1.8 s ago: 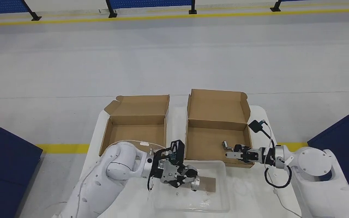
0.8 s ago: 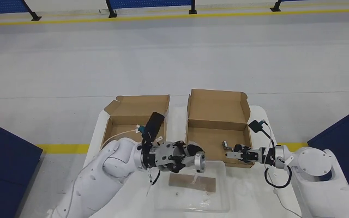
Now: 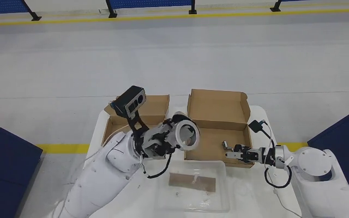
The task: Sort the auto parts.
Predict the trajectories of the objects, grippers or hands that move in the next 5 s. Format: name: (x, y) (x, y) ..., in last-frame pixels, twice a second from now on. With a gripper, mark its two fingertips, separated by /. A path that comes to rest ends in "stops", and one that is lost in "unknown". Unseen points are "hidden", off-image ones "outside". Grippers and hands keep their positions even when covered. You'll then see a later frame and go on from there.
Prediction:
white ring: (187, 135) (176, 135) (159, 129) (168, 137) (153, 135) (165, 138) (154, 134) (158, 134) (170, 134) (161, 134) (153, 127)
robot's left gripper: (195, 126)/(195, 128) (187, 125)/(186, 126) (161, 116)/(159, 117) (182, 129)/(181, 131) (158, 123)/(156, 125) (179, 129)/(178, 131) (165, 123)/(163, 125) (173, 125)/(172, 127) (179, 126)/(178, 127) (167, 129)/(167, 130) (160, 124)/(160, 124)

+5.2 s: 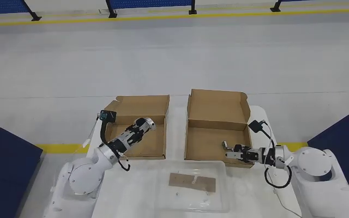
white ring: (150, 124) (151, 123) (148, 124) (145, 126) (143, 132) (144, 138) (145, 140) (145, 142) hidden hidden hidden
robot's left gripper: (150, 121)/(150, 121) (148, 123)/(149, 123) (145, 121)/(145, 120) (140, 128)/(141, 128) (139, 133)/(140, 132) (140, 138)/(141, 138) (141, 141)/(142, 141) (140, 142)/(145, 141) (132, 136)/(156, 130) (137, 131)/(162, 122) (137, 146)/(161, 140)

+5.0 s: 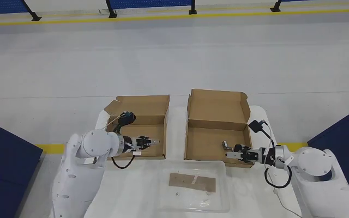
robot's left gripper: (137, 146)/(161, 140) (136, 146)/(153, 147) stops
robot's right gripper: (226, 155)/(234, 151) (226, 155)/(234, 151) (226, 155)/(234, 152) (207, 176)/(223, 161) (196, 182)/(214, 163) (192, 193)/(207, 167) (184, 196)/(200, 169) (181, 198)/(197, 170) (175, 204)/(189, 175) (175, 200)/(181, 186) (174, 199)/(178, 189)

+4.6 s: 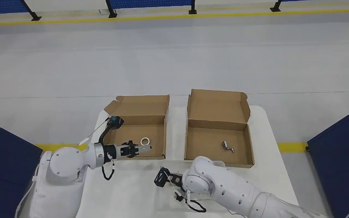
small metal nut: hidden hidden hidden hidden hidden hidden (204, 187) (212, 189) (221, 191) (230, 189) (238, 182)
robot's right gripper: (175, 200)/(180, 187) (174, 198)/(177, 189) (176, 192)/(176, 192) (181, 189)/(181, 189) (183, 187)/(183, 186) (201, 187)/(202, 187) (201, 187)/(201, 187) (212, 186)/(211, 186) (213, 189)/(212, 189) (233, 183)/(232, 183) (243, 179)/(242, 180)

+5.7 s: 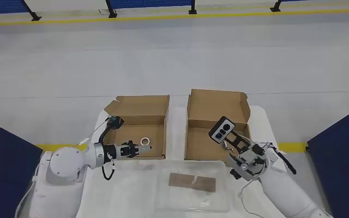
small metal nut: (244, 167) (232, 162) (223, 158) (223, 158) (228, 149) (229, 143) (232, 140) (231, 140) (227, 141) (223, 139) (219, 137)
robot's right gripper: (243, 162)/(242, 163) (219, 158)/(218, 159) (237, 147)/(236, 148) (219, 156)/(218, 157) (228, 144)/(227, 146) (228, 140)/(227, 141) (231, 137)/(230, 138) (225, 135)/(224, 136) (227, 138)/(227, 138) (218, 132)/(218, 133) (219, 135)/(220, 136)

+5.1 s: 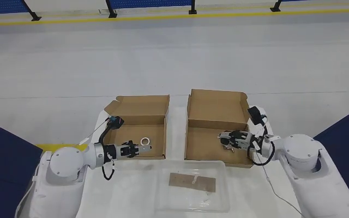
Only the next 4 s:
robot's right gripper: (220, 135)/(220, 135) (224, 126)/(225, 126) (222, 126)/(222, 126) (223, 127)/(223, 127) (218, 134)/(218, 134) (215, 136)/(215, 136) (213, 135)/(214, 136) (213, 135)/(213, 136) (207, 132)/(217, 136)

